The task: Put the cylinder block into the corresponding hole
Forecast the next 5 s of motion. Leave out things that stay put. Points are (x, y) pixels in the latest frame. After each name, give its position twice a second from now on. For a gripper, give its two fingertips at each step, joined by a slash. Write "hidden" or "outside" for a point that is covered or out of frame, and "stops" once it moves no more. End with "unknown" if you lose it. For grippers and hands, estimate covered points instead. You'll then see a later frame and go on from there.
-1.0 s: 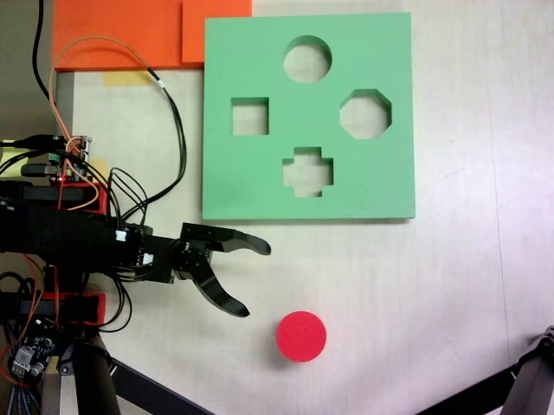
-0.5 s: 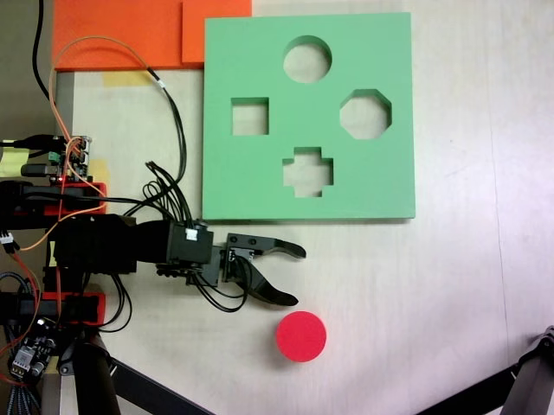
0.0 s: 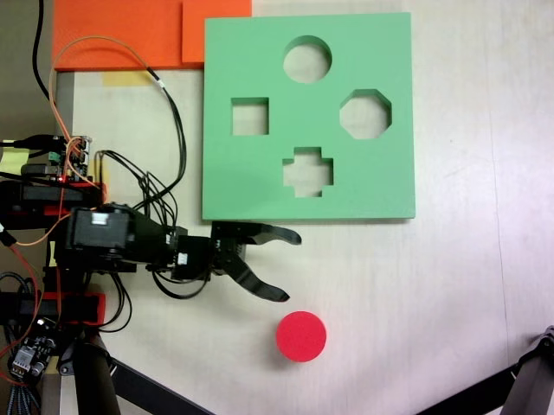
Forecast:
red cylinder block: (301, 336) (301, 336) (301, 336) (301, 336) (302, 337) (305, 342) (315, 349) (317, 351) (326, 357) (335, 343) (351, 277)
gripper: (295, 296)/(300, 253) (289, 257)/(279, 240) (258, 276)/(250, 251) (245, 331)/(258, 286) (279, 359)/(296, 315) (304, 374)/(321, 331) (305, 387)/(326, 336) (318, 396)/(339, 343) (335, 399)/(353, 355) (339, 389)/(356, 345) (367, 312)/(371, 263)

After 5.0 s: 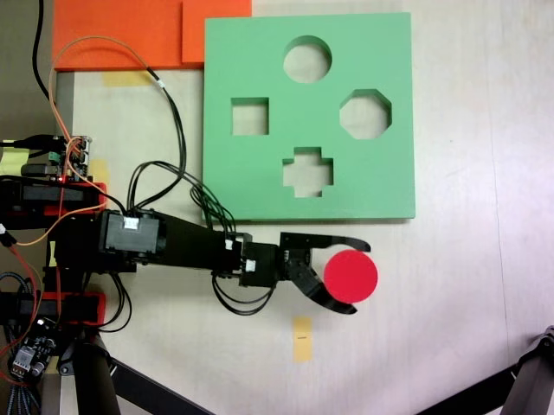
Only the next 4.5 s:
red cylinder block: (351, 277) (356, 131) (305, 55) stops
gripper: (367, 312)/(371, 263) (386, 153)/(365, 111) (340, 70)/(308, 39) (343, 62)/(311, 32) (346, 60)/(314, 32) (338, 71)/(304, 42) (335, 49)/(298, 19) (321, 173)/(307, 172) (259, 268)/(241, 268) (249, 269)/(230, 266)

